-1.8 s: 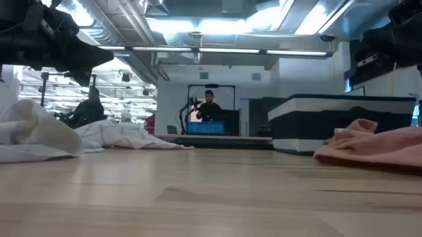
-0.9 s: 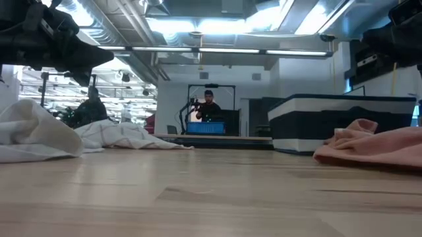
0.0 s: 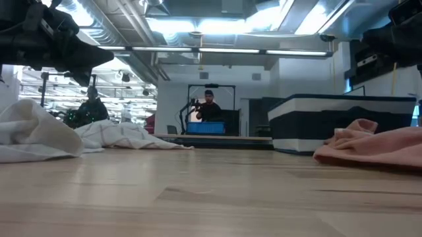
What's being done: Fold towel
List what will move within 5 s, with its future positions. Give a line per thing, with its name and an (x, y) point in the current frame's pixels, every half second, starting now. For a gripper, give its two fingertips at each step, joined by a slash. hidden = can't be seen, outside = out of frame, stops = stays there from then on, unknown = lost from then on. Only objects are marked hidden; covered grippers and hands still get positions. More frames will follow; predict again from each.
pink checked towel: (379, 146) (379, 146) (379, 146) (379, 146) (379, 146) (379, 146) (379, 146) (379, 146) (379, 146) (370, 134) (318, 125)
robot's left gripper: (112, 58)/(112, 58) (112, 58)/(112, 58) (112, 58)/(112, 58) (114, 44)/(114, 44) (113, 8)/(113, 8) (154, 13)/(154, 13) outside (217, 3)/(217, 2) (209, 18)/(209, 18) (210, 18)/(210, 18) (213, 16)/(213, 16)
robot's right gripper: (368, 21)/(366, 22) (368, 21)/(366, 22) (368, 21)/(366, 23) (356, 25)/(354, 26) (341, 0)/(341, 1) outside (345, 33)/(344, 33) (364, 69)/(350, 73) (368, 114)/(350, 107) (330, 94)/(329, 93) outside

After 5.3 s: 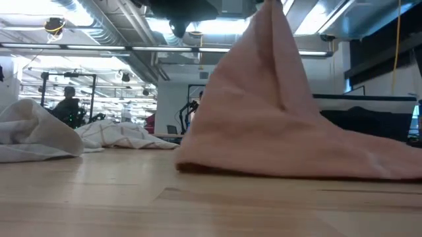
pink checked towel: (279, 124) (278, 123) (284, 126) (289, 129) (285, 127) (283, 119) (230, 86) (193, 63) (172, 67) (169, 82) (181, 99)
robot's left gripper: (216, 16)/(216, 16) (253, 77)/(259, 67) (273, 105)/(284, 97) (290, 111)/(303, 103) (299, 111)/(299, 111) (222, 11)/(222, 11) outside outside outside outside outside
robot's right gripper: outside (267, 4)/(267, 4) (267, 4)/(267, 4) (265, 3)/(265, 3) (265, 3)/(265, 3) outside outside outside outside outside outside

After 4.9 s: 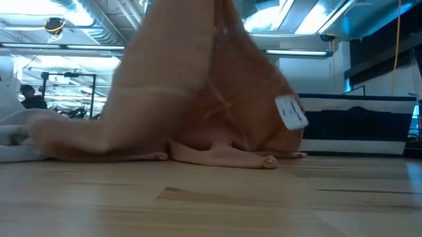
pink checked towel: (181, 97) (179, 105) (180, 107) (186, 107) (194, 114) (201, 128) (194, 127) (176, 109) (186, 112) (215, 131) (221, 133)
robot's left gripper: outside outside outside outside (148, 20)/(145, 14) (98, 111)/(87, 107) (91, 164)/(77, 173) (93, 138)/(92, 138) (140, 30)/(140, 29) (120, 115)/(120, 117) (111, 95)/(100, 97)
robot's right gripper: outside outside outside outside outside (300, 69)/(300, 68) (295, 74)/(295, 74) (297, 76)/(297, 76) (302, 77)/(302, 77) (296, 85)/(296, 85) (295, 84)/(295, 84)

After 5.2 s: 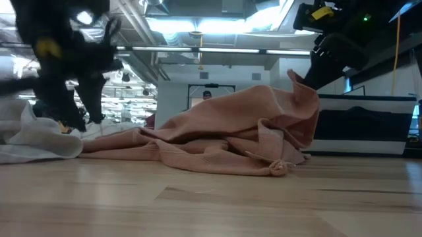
pink checked towel: (224, 133) (224, 133) (225, 133) (226, 133) (226, 133) (225, 132) (221, 125) (215, 99) (208, 72) (203, 67) (198, 61)
robot's left gripper: (101, 124)/(89, 131) (111, 134)/(99, 142) (119, 133)/(107, 142) (126, 136)/(112, 145) (118, 142)/(109, 149) (126, 128)/(126, 128) (122, 51)/(122, 51) outside outside outside outside
robot's right gripper: (295, 84)/(295, 84) (295, 84)/(295, 84) (295, 84)/(295, 84) (295, 84)/(295, 84) (295, 84)/(295, 84) (295, 84)/(295, 84) (282, 58)/(282, 58) outside outside outside outside

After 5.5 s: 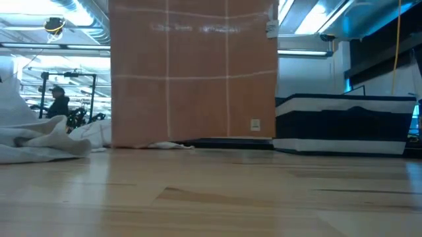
pink checked towel: (193, 56) (201, 66) (195, 70) (194, 74) (206, 81) (205, 97) (201, 115) (196, 126) (204, 130) (215, 137) (217, 145)
plain white towel: (33, 134) (33, 134) (33, 134) (33, 134) (29, 136) hidden hidden (23, 136) (23, 136) (23, 136) (20, 139)
robot's left gripper: outside outside outside outside outside outside outside (110, 44)/(110, 44) (111, 67)/(111, 67) (106, 73)/(108, 81) (120, 64)/(121, 57)
robot's right gripper: outside outside outside outside outside outside (313, 29)/(313, 29) (287, 74)/(287, 74) (286, 86)/(286, 86) (283, 90)/(288, 87) (283, 69)/(287, 67)

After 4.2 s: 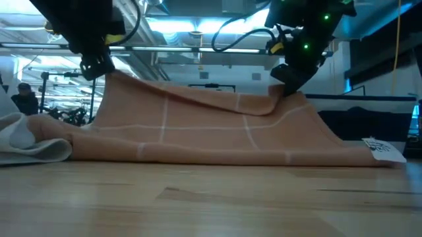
pink checked towel: (207, 130) (221, 142) (215, 147) (209, 152) (208, 157) (208, 163) (208, 165) (210, 161) (211, 161) stops
plain white towel: (23, 136) (23, 136) (17, 141) (12, 147) (13, 142) (16, 133) (17, 132) stops
robot's left gripper: (112, 68)/(112, 69) (102, 71)/(105, 79) (108, 103)/(107, 102) (53, 156)/(39, 161) outside (92, 74)/(82, 73) (81, 143)/(73, 149) (82, 144)/(74, 150) (82, 144)/(74, 150) (83, 144)/(75, 150) (103, 111)/(94, 111)
robot's right gripper: (283, 88)/(284, 88) (286, 84)/(292, 79) (291, 75)/(293, 74) (350, 141)/(338, 139) outside/(421, 133) (273, 88)/(269, 85) (269, 139)/(264, 132) (257, 123)/(258, 113) (253, 136)/(250, 130) (253, 126)/(254, 114) (253, 119)/(251, 116)

